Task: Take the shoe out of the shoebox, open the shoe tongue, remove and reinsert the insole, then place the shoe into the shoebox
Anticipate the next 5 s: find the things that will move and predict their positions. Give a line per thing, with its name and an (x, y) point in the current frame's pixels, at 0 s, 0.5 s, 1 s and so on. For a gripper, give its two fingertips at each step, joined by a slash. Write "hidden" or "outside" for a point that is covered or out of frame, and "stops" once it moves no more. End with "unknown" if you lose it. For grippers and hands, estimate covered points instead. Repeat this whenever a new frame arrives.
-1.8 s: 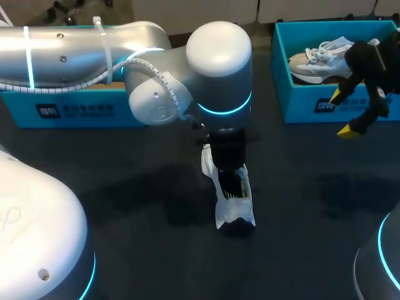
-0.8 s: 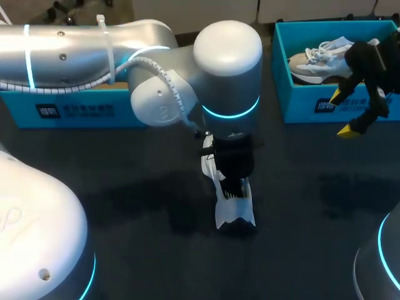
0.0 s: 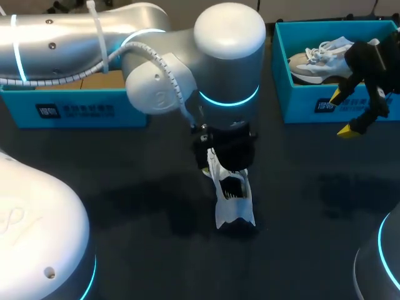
white sneaker with black logo: (228, 183) (228, 183) (228, 183) (228, 183) (228, 183) (228, 183) (228, 183) (228, 183) (227, 182) (222, 171) (217, 144)
robot's left gripper: (239, 158)/(209, 168) (236, 156)/(206, 172) (231, 160)/(214, 186) (227, 165)/(226, 197) (228, 183)/(240, 215) (234, 195)/(241, 227) (232, 204)/(239, 233) (233, 209)/(238, 232) (237, 223)/(238, 229) (231, 215)/(232, 221) (221, 185)/(222, 191)

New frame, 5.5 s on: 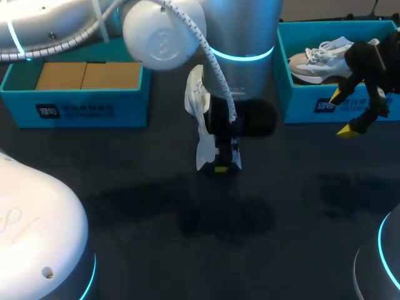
white sneaker with black logo: (213, 116) (214, 116) (214, 115) (207, 107) (191, 94) (164, 77) (126, 60) (81, 44) (40, 36) (22, 33) (23, 32)
robot's left gripper: (220, 164)/(220, 170) (220, 164)/(221, 170) (220, 164)/(221, 170) (216, 155)/(217, 161) (194, 137)/(193, 143) (158, 117)/(156, 123) (115, 97)/(113, 101) (66, 78)/(63, 82) (19, 67)/(16, 71) (1, 59)/outside (2, 60)/outside

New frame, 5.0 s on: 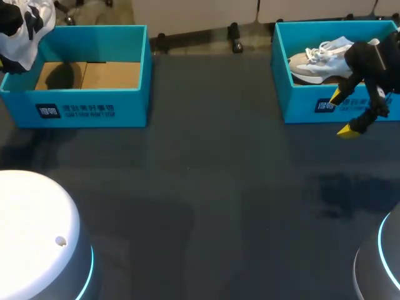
white sneaker with black logo: (23, 32) (23, 32) (36, 32) (38, 35) (40, 37) (41, 38) (42, 37) (46, 40) (55, 49) (63, 58) (70, 68)
robot's left gripper: (2, 60)/outside (3, 61)/outside (3, 58)/outside outside outside outside outside outside (1, 46)/outside (15, 57)/(9, 56) (23, 69)/(18, 68)

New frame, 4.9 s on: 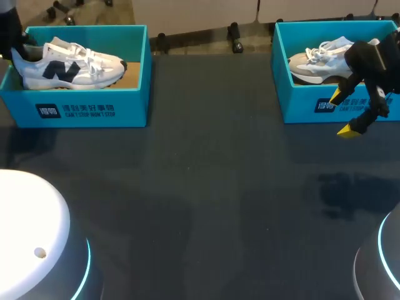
white sneaker with black logo: (69, 66) (72, 74) (77, 80) (80, 84) (79, 87) stops
robot's left gripper: (22, 67)/(16, 66) (25, 76)/(20, 75) (31, 83)/(26, 82) (35, 91)/(29, 90) (38, 91)/(27, 90) (40, 75)/(20, 74) (37, 55)/(6, 56) (34, 51)/outside stops
robot's right gripper: (341, 136)/(334, 107) (341, 136)/(334, 107) (341, 136)/(334, 107) (341, 136)/(334, 107) (341, 136)/(334, 107) (341, 136)/(334, 107) (341, 136)/(334, 107) (359, 112)/(356, 84) (367, 73)/(374, 51) (369, 55)/(386, 39) (369, 57)/(392, 42)

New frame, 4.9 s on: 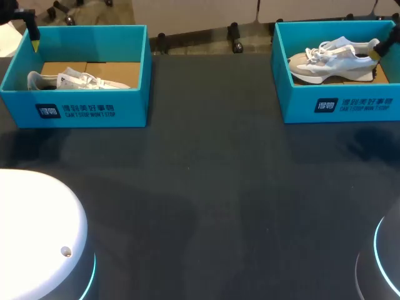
robot's right gripper: (372, 58)/(392, 42) (366, 42)/(396, 36) (360, 31)/(391, 30) (366, 29)/(395, 28) (368, 34)/(397, 33) (369, 38)/(391, 37) (371, 44)/(384, 43) (370, 48)/(383, 47) (368, 54)/(381, 53) (368, 59)/(381, 58) (374, 57)/(378, 57)

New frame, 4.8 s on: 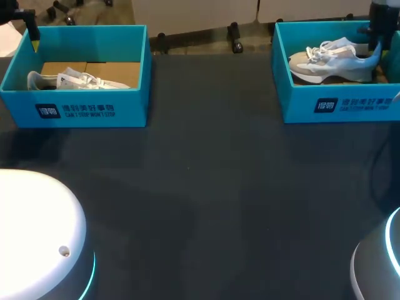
white and beige sneaker: (336, 62) (336, 50) (343, 33) (345, 21) (344, 13) (340, 14) (336, 18) (331, 21) (322, 33) (306, 52) (283, 77)
robot's right gripper: (374, 58)/(379, 58) (377, 52)/(380, 52) (390, 32)/(394, 32) (396, 17)/(399, 16) (396, 8)/(399, 7) (395, 8)/(399, 7) (396, 10)/(399, 9) (387, 19)/(391, 18) (385, 28)/(390, 28) (370, 50)/(375, 50) (350, 78)/(355, 78)

